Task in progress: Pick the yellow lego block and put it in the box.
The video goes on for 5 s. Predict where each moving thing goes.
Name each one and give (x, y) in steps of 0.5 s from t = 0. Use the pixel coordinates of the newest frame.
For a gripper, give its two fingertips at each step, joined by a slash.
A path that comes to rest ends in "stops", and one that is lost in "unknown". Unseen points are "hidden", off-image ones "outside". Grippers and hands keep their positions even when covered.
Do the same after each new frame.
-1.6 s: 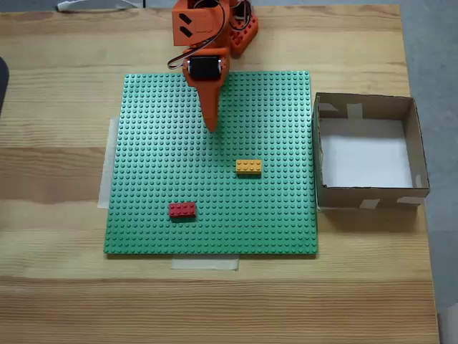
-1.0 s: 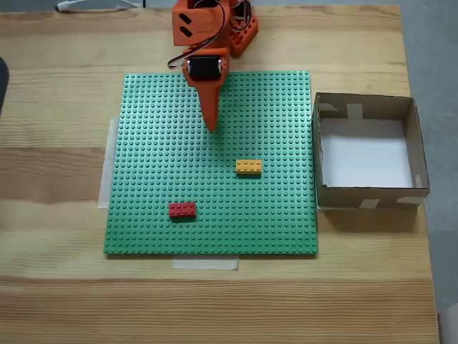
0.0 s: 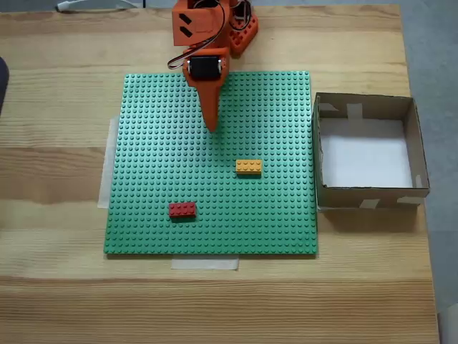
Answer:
orange robot gripper: (212, 130)/(212, 127) (212, 130)/(212, 127) (212, 130)/(212, 127) (212, 131)/(212, 127) (212, 131)/(212, 127) (212, 130)/(212, 127) (212, 130)/(212, 127) (212, 130)/(212, 127) (211, 126)/(211, 123) (213, 110)/(213, 107) (221, 131)/(220, 121)

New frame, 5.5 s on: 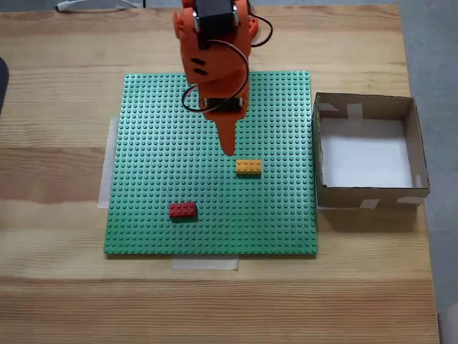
orange robot gripper: (230, 154)/(228, 135) (235, 176)/(233, 152) (244, 186)/(242, 159) (245, 175)/(245, 154) (245, 172)/(245, 158) (246, 174)/(245, 160) (246, 172)/(246, 159) (247, 170)/(246, 158) (247, 168)/(246, 156) stops

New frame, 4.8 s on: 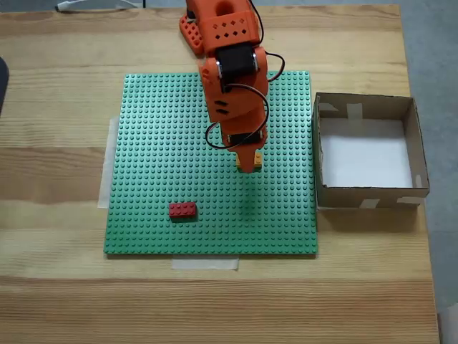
yellow lego block: (249, 161) (249, 161) (249, 161) (250, 159) (252, 157) (258, 153) (283, 140) (322, 123) (352, 114) (370, 125) (371, 143)
orange robot gripper: (248, 172)/(246, 153) (248, 172)/(246, 154) (248, 173)/(246, 155) (248, 168)/(247, 156) (250, 165)/(249, 152) (254, 161)/(254, 149) (279, 148)/(277, 136) (321, 130)/(316, 119) (355, 119)/(347, 109) (375, 129)/(364, 120) (376, 149)/(366, 139)

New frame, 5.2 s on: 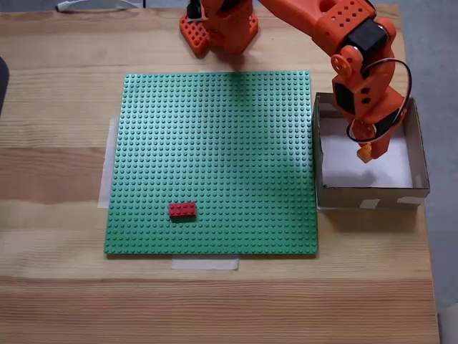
yellow lego block: (370, 150) (368, 157) (367, 168) stops
orange robot gripper: (376, 157)/(366, 146) (377, 157)/(364, 146) (383, 154)/(365, 140) (337, 136)/(329, 130) (278, 127)/(276, 124) (221, 135)/(220, 133) (213, 136)/(213, 133) (212, 135)/(212, 132) stops

